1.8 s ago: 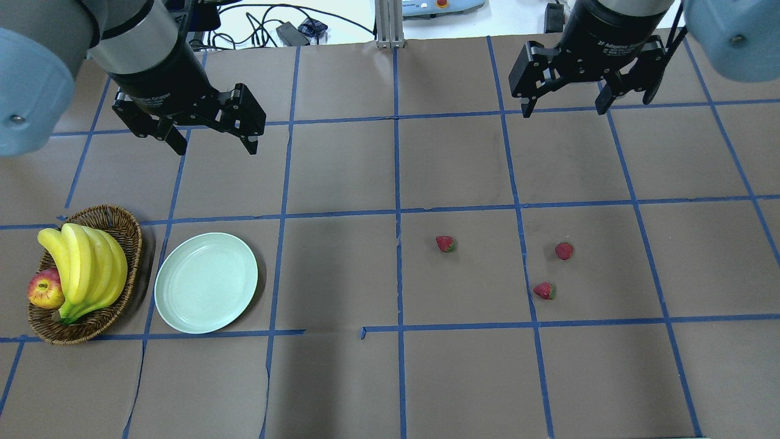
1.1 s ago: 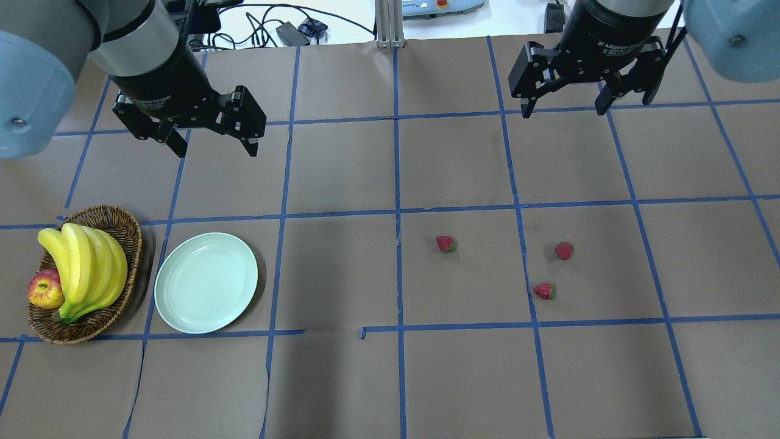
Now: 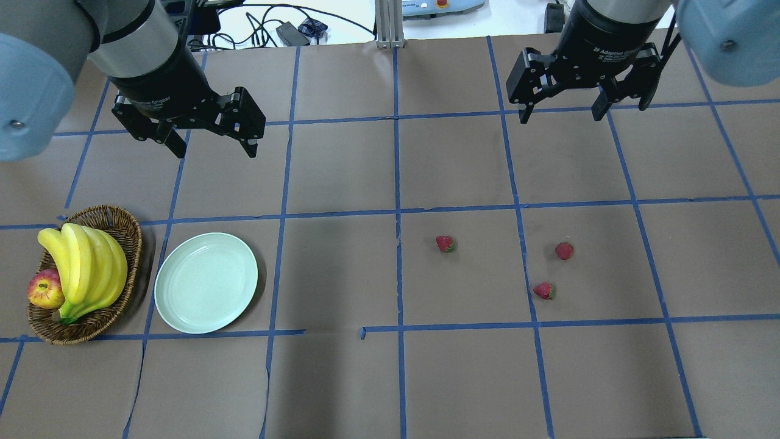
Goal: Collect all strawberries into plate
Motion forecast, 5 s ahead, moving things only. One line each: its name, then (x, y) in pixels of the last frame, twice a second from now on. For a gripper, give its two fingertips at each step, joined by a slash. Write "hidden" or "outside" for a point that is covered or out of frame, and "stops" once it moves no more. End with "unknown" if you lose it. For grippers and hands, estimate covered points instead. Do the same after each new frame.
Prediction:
red strawberry: (564, 250) (564, 250) (564, 250) (564, 250) (560, 245) (549, 233) (537, 220) (486, 217) (418, 242) (388, 259) (382, 265)
robot's right gripper: (525, 119)/(592, 117) (545, 145)/(608, 146) (560, 210)/(614, 212) (554, 243)/(600, 244) (549, 248)/(591, 249) (557, 255)/(576, 255) (547, 233)/(563, 234) (477, 214)/(492, 217) (398, 244)/(414, 247) (383, 258)/(398, 260) (372, 259)/(395, 263)

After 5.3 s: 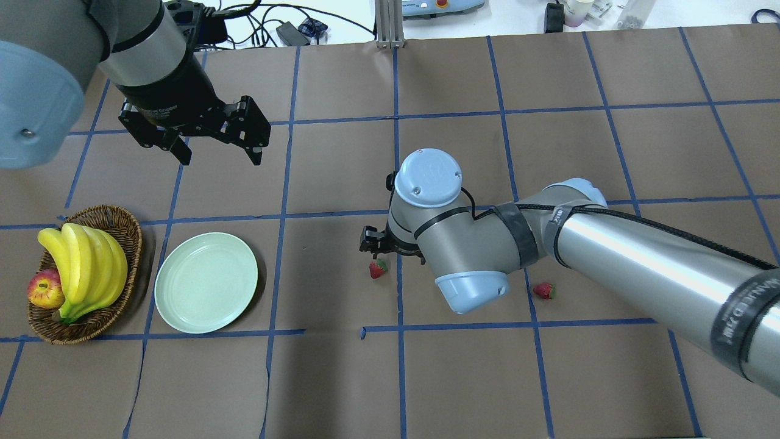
red strawberry: (544, 290) (544, 290) (544, 290) (545, 291) (546, 291) hidden hidden hidden (355, 240) (343, 256) (340, 260)
robot's right gripper: (379, 253)/(420, 258) (458, 246)/(504, 247) (515, 269)/(561, 263) (524, 291)/(568, 285) (537, 297)/(562, 294) (540, 291)/(555, 289) (512, 259)/(527, 260) (426, 229)/(442, 232) (355, 238)/(370, 241) (336, 261)/(352, 264) (337, 245)/(382, 253)

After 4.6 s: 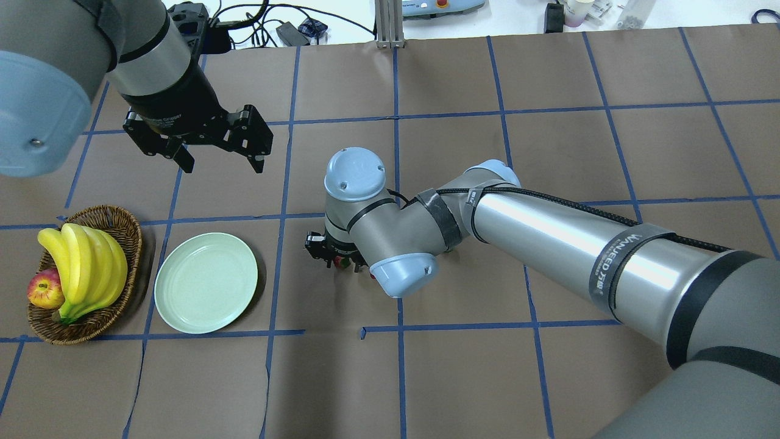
red strawberry: hidden hidden hidden hidden (446, 242) (438, 237) (403, 230) (369, 234) (358, 229) stops
robot's right gripper: (333, 261)/(355, 265) (352, 239)/(397, 247) (418, 240)/(463, 247) (434, 240)/(474, 247) (437, 241)/(464, 246) (436, 234)/(452, 237) (388, 227)/(404, 231) (353, 233)/(369, 237) (353, 224)/(389, 233) (422, 192)/(471, 205) (492, 155)/(552, 166)

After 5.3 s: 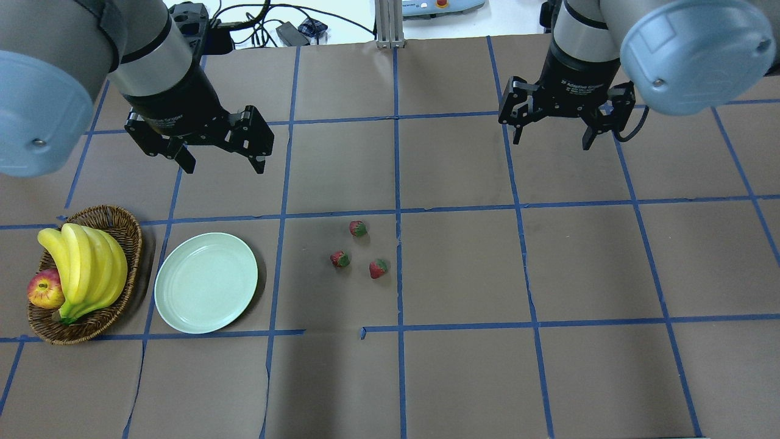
red strawberry: (340, 260) (340, 260) (340, 260) (340, 260) (340, 260) (340, 260) hidden (285, 252) (227, 276) (216, 282) (216, 282)
robot's left gripper: (196, 169)/(260, 168) (202, 170)/(265, 168) (252, 179)/(308, 175) (293, 198)/(339, 195) (316, 246)/(354, 245) (320, 263)/(352, 261) (327, 250)/(343, 249) (271, 257)/(288, 259) (210, 282)/(227, 285) (214, 263)/(257, 266) (268, 223)/(313, 217)
robot's right gripper: (517, 139)/(581, 145) (525, 141)/(591, 137) (514, 161)/(579, 156) (508, 151)/(573, 148) stops

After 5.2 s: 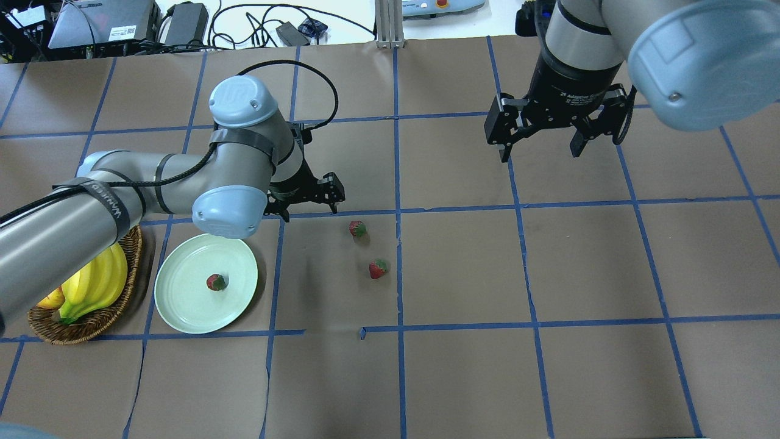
red strawberry: (216, 282) (216, 282) (216, 282) hidden hidden hidden hidden hidden (200, 285) stops
red strawberry: (357, 228) (357, 228) (355, 229) (311, 248) (265, 269) (235, 285) (213, 295) stops
robot's left gripper: (288, 218)/(331, 210) (332, 223)/(370, 213) (348, 230)/(367, 225) (323, 231)/(339, 229) (259, 269)/(275, 271) (226, 289)/(245, 292) (214, 271)/(259, 276) (281, 254)/(327, 251) (344, 264)/(384, 258) (360, 269)/(391, 265) (364, 258)/(380, 256)

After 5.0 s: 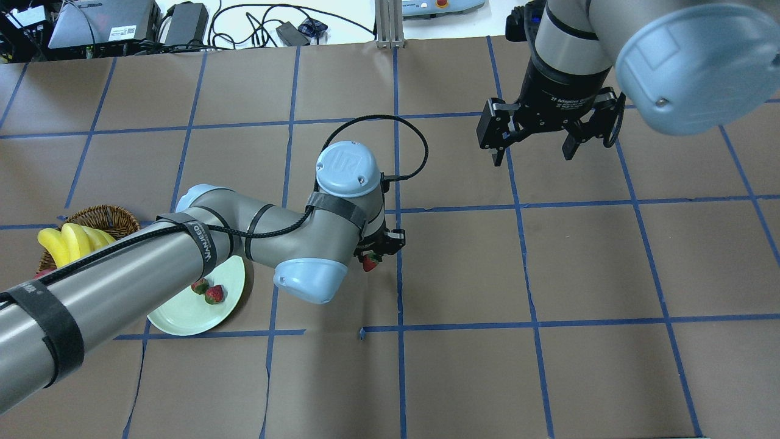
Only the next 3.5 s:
red strawberry: (370, 261) (302, 261) (228, 270) (169, 286) (178, 296) stops
robot's left gripper: (362, 257)/(378, 256) (296, 257)/(313, 258) (206, 264)/(222, 267) (163, 279)/(179, 282) (162, 222)/(208, 224) (172, 165)/(230, 166) (182, 148)/(245, 147) (182, 148)/(245, 146)
robot's right gripper: (498, 160)/(563, 155) (498, 160)/(563, 155) (498, 161)/(563, 156) (498, 161)/(562, 156) (497, 161)/(562, 156) (498, 161)/(562, 156) (502, 152)/(567, 148) (505, 126)/(573, 122)

